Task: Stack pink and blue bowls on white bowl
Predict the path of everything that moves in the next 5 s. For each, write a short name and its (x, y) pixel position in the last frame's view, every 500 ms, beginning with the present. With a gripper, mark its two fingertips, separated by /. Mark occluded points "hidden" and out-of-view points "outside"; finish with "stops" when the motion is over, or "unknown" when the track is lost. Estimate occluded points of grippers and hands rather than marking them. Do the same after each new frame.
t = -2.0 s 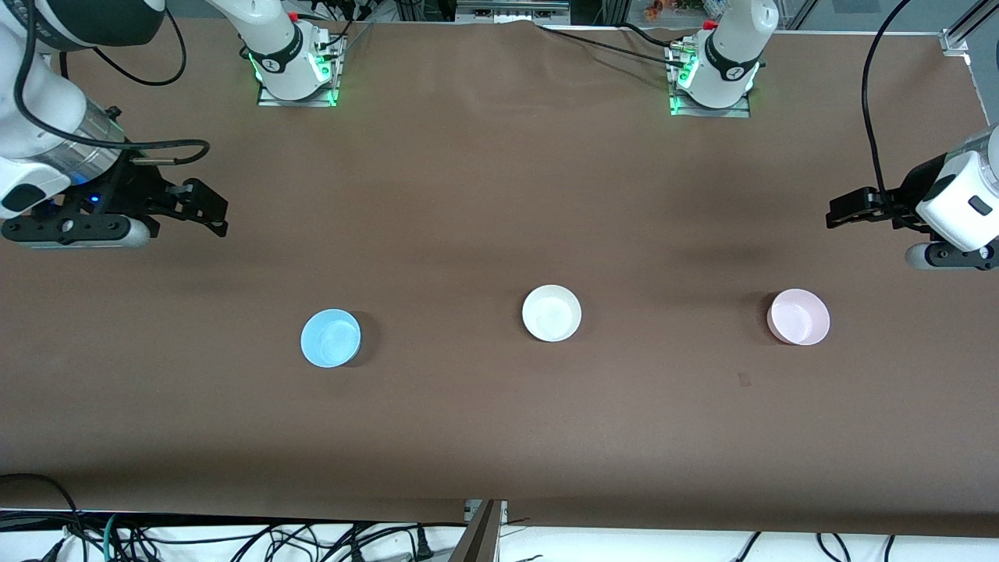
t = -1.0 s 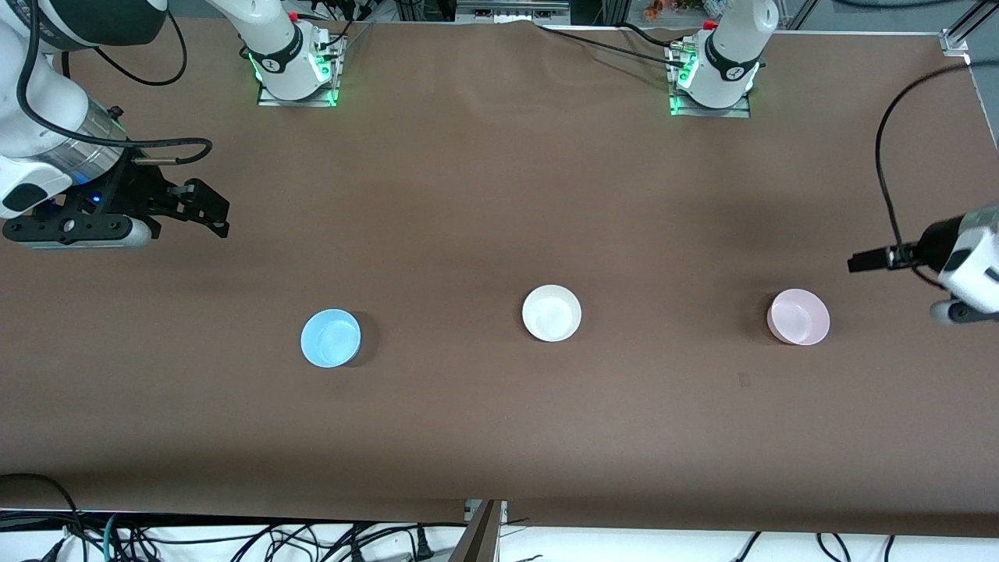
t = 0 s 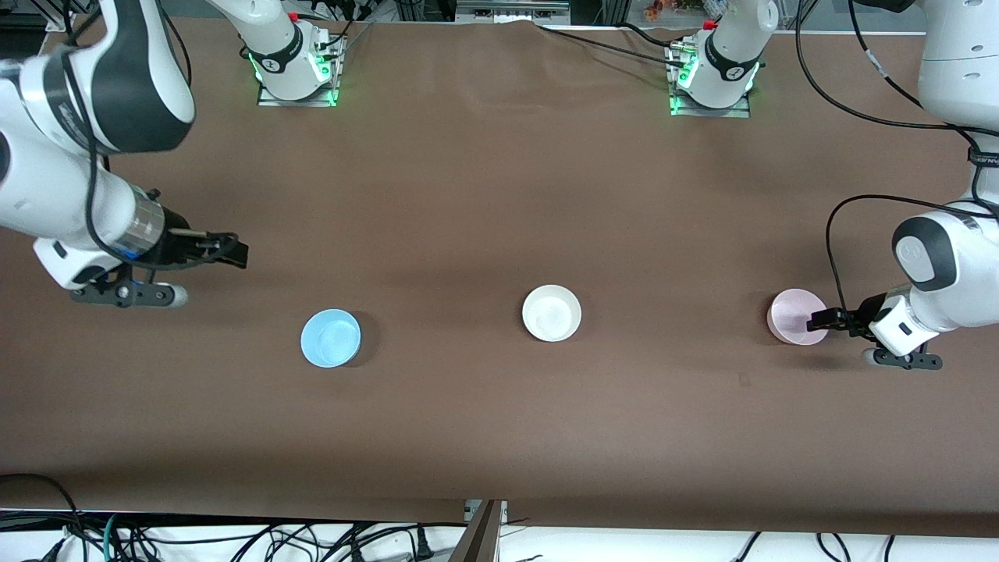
pink bowl: (798, 317) (798, 317) (798, 317) (759, 324) (670, 325) (580, 317) (554, 311) stops
blue bowl: (331, 337) (331, 337) (331, 337) (331, 338) (330, 340) (329, 340) (328, 343) (360, 335) (402, 323) (432, 318) (436, 318)
robot's left gripper: (810, 327)/(850, 332) (808, 322)/(841, 326) (819, 321)/(826, 322) (816, 322)/(817, 323) (692, 327)/(693, 327) (597, 315)/(598, 315) (579, 307)/(580, 307) stops
robot's right gripper: (186, 260)/(241, 263) (215, 304)/(266, 302) (240, 329)/(286, 327) (277, 360)/(313, 357) (284, 363)/(315, 360) (290, 349)/(311, 347) (302, 346)/(303, 346) (296, 347)/(297, 347) (366, 324)/(367, 324) (409, 313)/(410, 313) (408, 314)/(409, 314)

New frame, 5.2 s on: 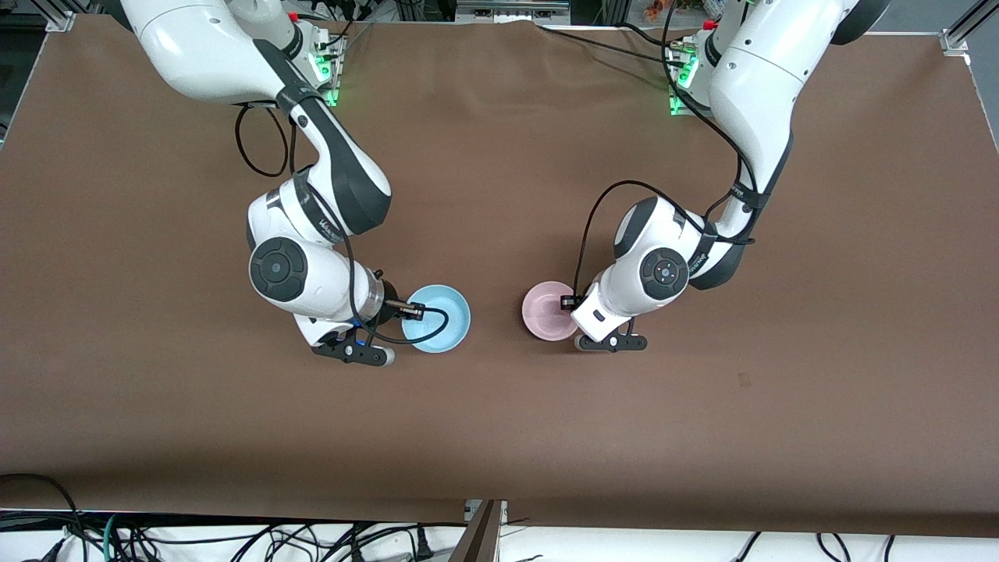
blue bowl: (435, 318) (435, 318) (479, 311) (543, 291) (558, 297) (555, 309) stops
robot's left gripper: (576, 310)/(578, 310) (567, 313)/(591, 314) (624, 310)/(669, 307) (760, 265)/(813, 257) (838, 235)/(900, 230) (828, 230)/(890, 228) (829, 233)/(891, 230) stops
robot's right gripper: (407, 314)/(408, 314) (407, 315)/(408, 315) (449, 306)/(450, 306) (516, 283)/(517, 283) (534, 288)/(535, 288) (530, 299)/(531, 299) (529, 303)/(530, 304) (526, 302)/(526, 302) (525, 301)/(527, 302) (526, 301)/(531, 303) (509, 296)/(541, 308)

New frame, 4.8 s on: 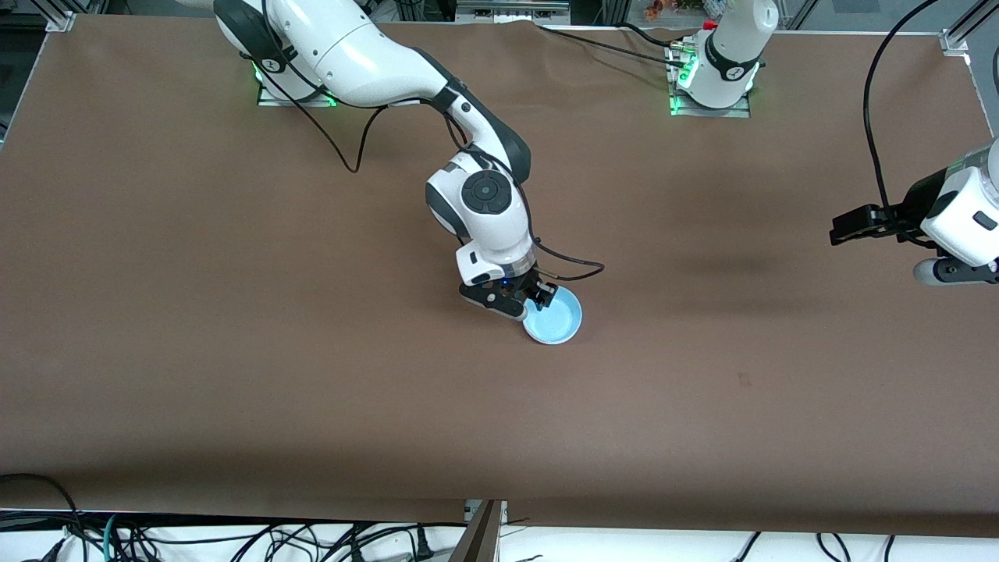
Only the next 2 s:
robot's right gripper: (519, 298)/(539, 306) (485, 303)/(526, 317) (381, 312)/(431, 316) (251, 277)/(310, 274) (136, 194)/(201, 191)

